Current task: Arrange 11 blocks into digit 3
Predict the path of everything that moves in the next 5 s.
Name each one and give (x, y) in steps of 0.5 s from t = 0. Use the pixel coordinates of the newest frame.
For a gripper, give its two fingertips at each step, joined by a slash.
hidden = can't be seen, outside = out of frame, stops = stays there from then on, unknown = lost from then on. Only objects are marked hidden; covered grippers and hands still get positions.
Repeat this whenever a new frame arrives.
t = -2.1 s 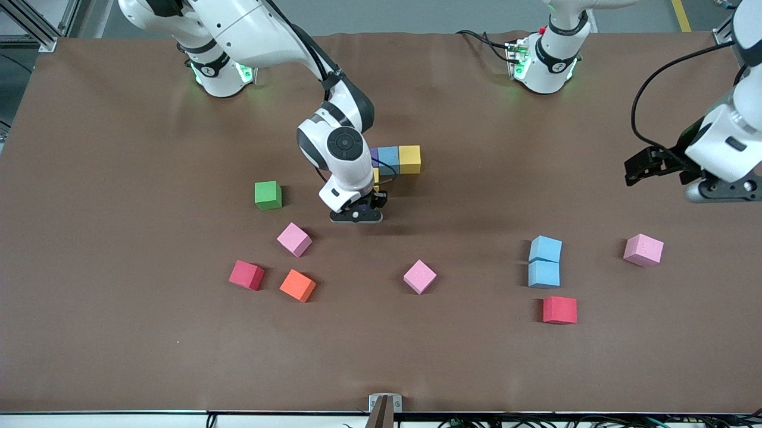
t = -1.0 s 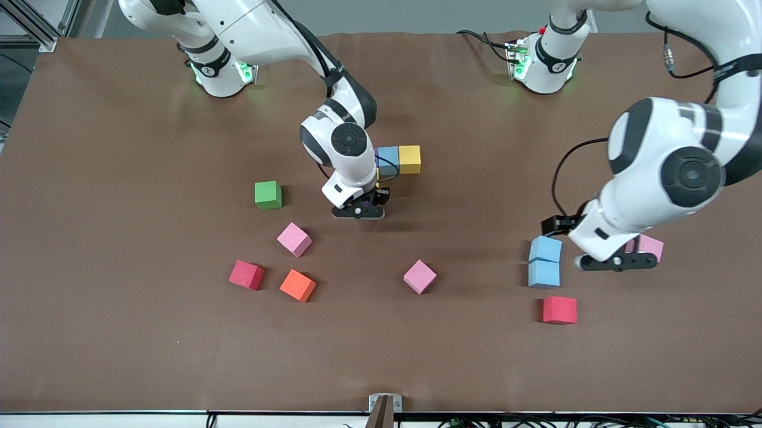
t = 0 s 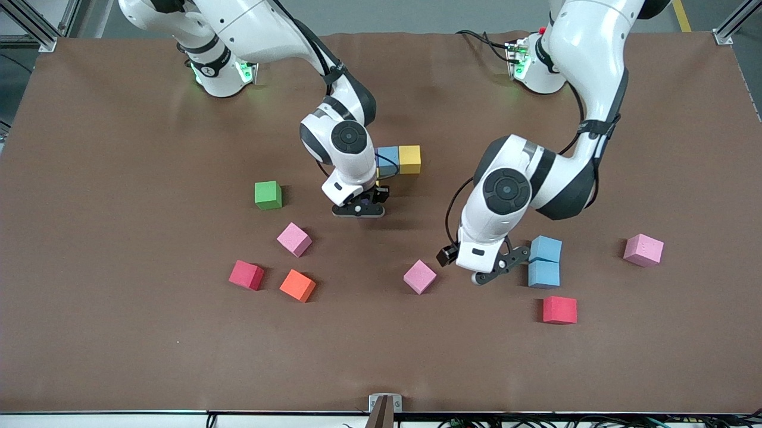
pink block: (419, 277) (419, 277) (419, 277) (419, 277) (418, 278) (419, 280) (435, 278) (443, 275) (446, 269) (457, 262) (464, 254)
robot's left gripper: (449, 260)/(479, 243) (431, 273)/(458, 253) (419, 285)/(440, 263) (412, 289)/(431, 266) (412, 290)/(427, 271) (414, 291)/(424, 278) (432, 291)/(443, 275) (441, 291)/(450, 273) (444, 284)/(451, 264) (455, 272)/(463, 252) (464, 270)/(472, 249)
robot's right gripper: (358, 205)/(374, 205) (357, 204)/(373, 204) (357, 204)/(373, 204) (357, 203)/(373, 204) (358, 202)/(374, 203) (358, 202)/(374, 203) (355, 200)/(376, 201) (351, 198)/(381, 199) (354, 200)/(385, 202) (325, 212)/(359, 213) (273, 221)/(310, 224)

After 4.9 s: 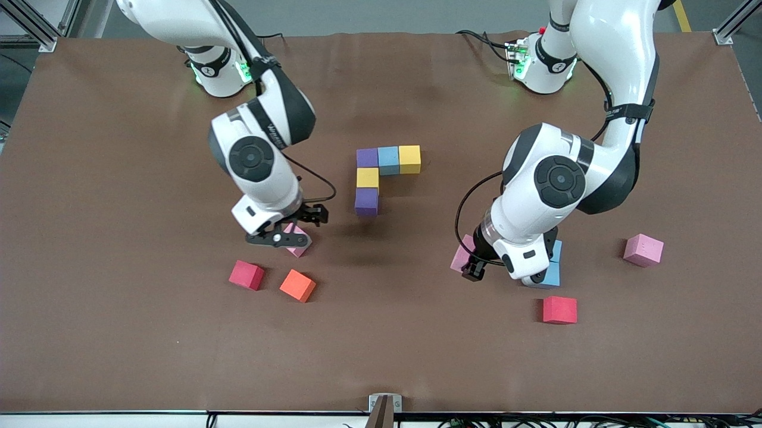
pink block: (467, 256) (446, 242) (419, 234) (402, 219) (395, 209) (393, 206) stops
robot's left gripper: (465, 271)/(473, 251) (444, 256)/(450, 235) (417, 245)/(418, 225) (401, 225)/(400, 208) (395, 217)/(394, 200) (392, 215)/(391, 199) stops
robot's right gripper: (281, 221)/(317, 223) (224, 227)/(262, 229) (186, 220)/(226, 219) (151, 205)/(192, 203) (115, 195)/(158, 195) (102, 198)/(146, 198) (122, 204)/(166, 208) (202, 211)/(238, 223) (251, 213)/(279, 230) (273, 219)/(298, 237) (281, 225)/(304, 243)

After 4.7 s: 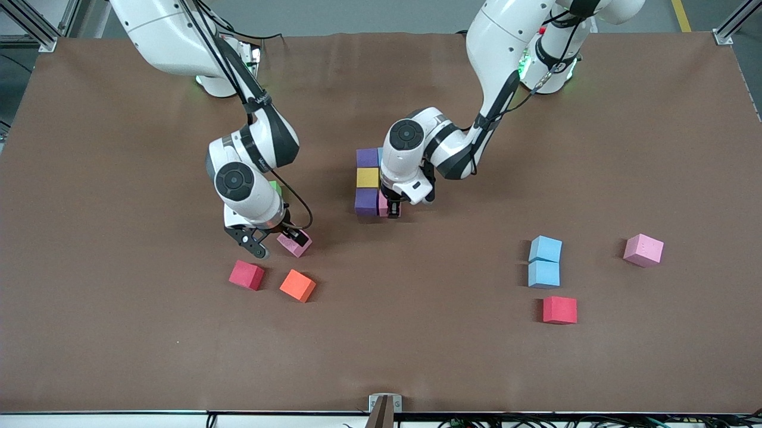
pink block: (294, 239) (294, 239) (294, 239) (295, 240) (301, 242) (310, 244) (323, 245) (344, 245) (360, 241) (364, 234) (363, 232)
robot's left gripper: (390, 214)/(390, 198) (389, 214)/(389, 198) (389, 215)/(389, 197) (388, 219)/(388, 192) (390, 212)/(391, 182) (445, 241)/(449, 205) (527, 277)/(534, 240) (571, 279)/(585, 243) (590, 279)/(613, 249) (605, 275)/(634, 250) (579, 270)/(610, 249)
robot's right gripper: (275, 222)/(300, 241) (282, 227)/(304, 245) (283, 232)/(301, 247) (285, 235)/(298, 246) (291, 238)/(304, 247) (302, 240)/(317, 245) (313, 243)/(330, 244) (336, 246)/(353, 246) (349, 244)/(366, 244) (352, 234)/(369, 234) (350, 231)/(367, 231)

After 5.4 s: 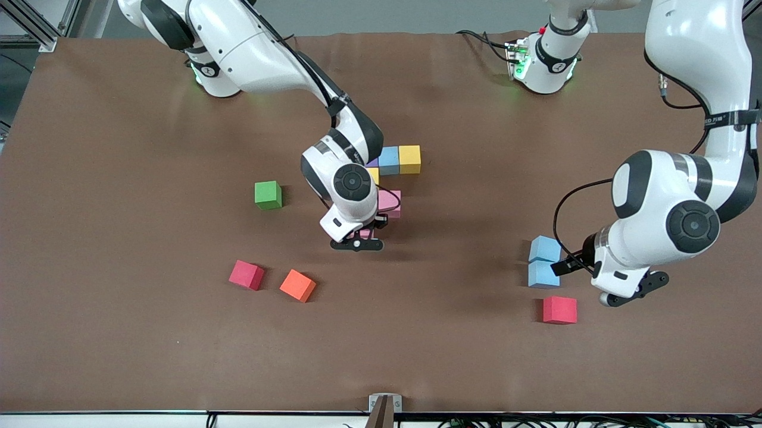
red block: (560, 310) (560, 310) (560, 310) (560, 310) (560, 310) (560, 310) (560, 310) (563, 314) (578, 320) (589, 302) (566, 276)
robot's left gripper: (557, 268)/(590, 253) (549, 289)/(582, 284) (561, 302)/(593, 305) (556, 307)/(589, 310) (554, 307)/(589, 310) (545, 315)/(579, 319) (549, 316)/(576, 319) (551, 319)/(572, 320) (569, 327)/(592, 328) (583, 314)/(606, 308) (567, 289)/(588, 278)

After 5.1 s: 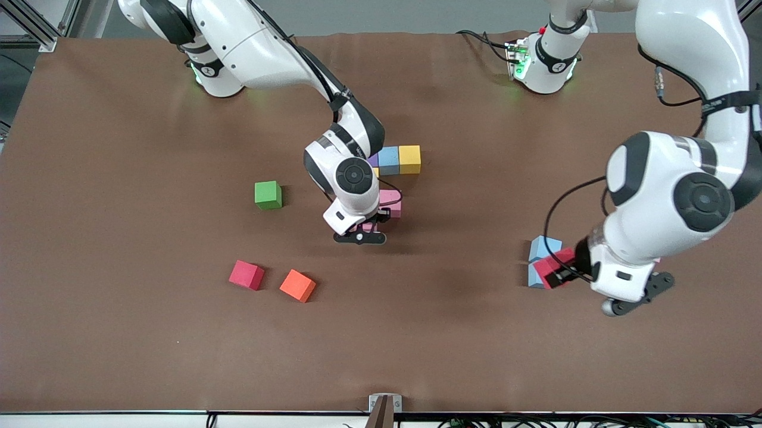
red block: (556, 269) (502, 242) (476, 229) (462, 223) (449, 214) (443, 210) (431, 208) (421, 206) (416, 205) stops
robot's left gripper: (550, 281)/(571, 269) (489, 252)/(505, 235) (478, 243)/(488, 222) (468, 235)/(472, 213) (454, 224)/(455, 203) (448, 219)/(447, 199) (439, 218)/(436, 198) (427, 214)/(424, 195) (422, 211)/(420, 193) stops
robot's right gripper: (357, 222)/(373, 222) (357, 221)/(374, 221) (358, 220)/(375, 220) (358, 220)/(375, 220) (357, 220)/(376, 220) (351, 218)/(382, 218) (335, 226)/(368, 226) (277, 246)/(313, 251) (249, 257)/(283, 265) (245, 257)/(279, 265) (244, 244)/(278, 252)

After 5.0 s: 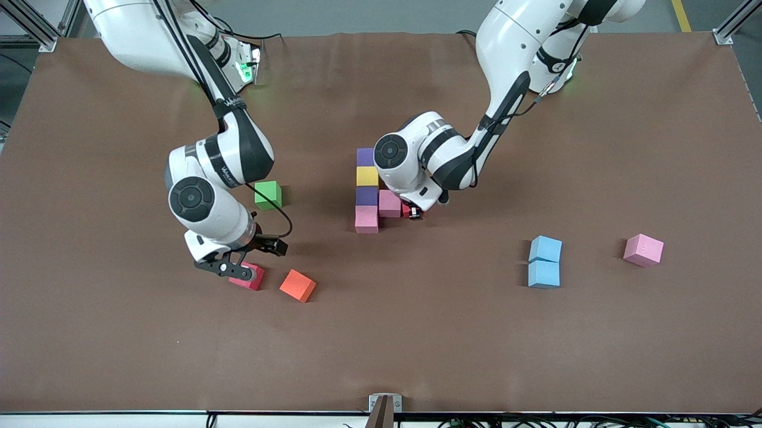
red block: (246, 275) (246, 275) (246, 275) (246, 275) (246, 275) (246, 275) (246, 275) (249, 275) (249, 275) (252, 274) (262, 270)
robot's left gripper: (419, 212)/(417, 194) (418, 213)/(416, 194) (416, 214)/(414, 196) (411, 218)/(410, 189) (414, 214)/(415, 183) (438, 232)/(445, 199) (479, 257)/(495, 224) (512, 265)/(537, 237) (548, 272)/(583, 253) (562, 272)/(602, 264) (552, 279)/(588, 278)
robot's right gripper: (244, 244)/(278, 252) (245, 228)/(276, 235) (244, 216)/(275, 222) (244, 213)/(275, 218) (245, 219)/(276, 223) (229, 252)/(261, 258) (216, 278)/(247, 285) (214, 280)/(246, 288) (226, 274)/(256, 284) (237, 277)/(255, 283) (252, 268)/(272, 273)

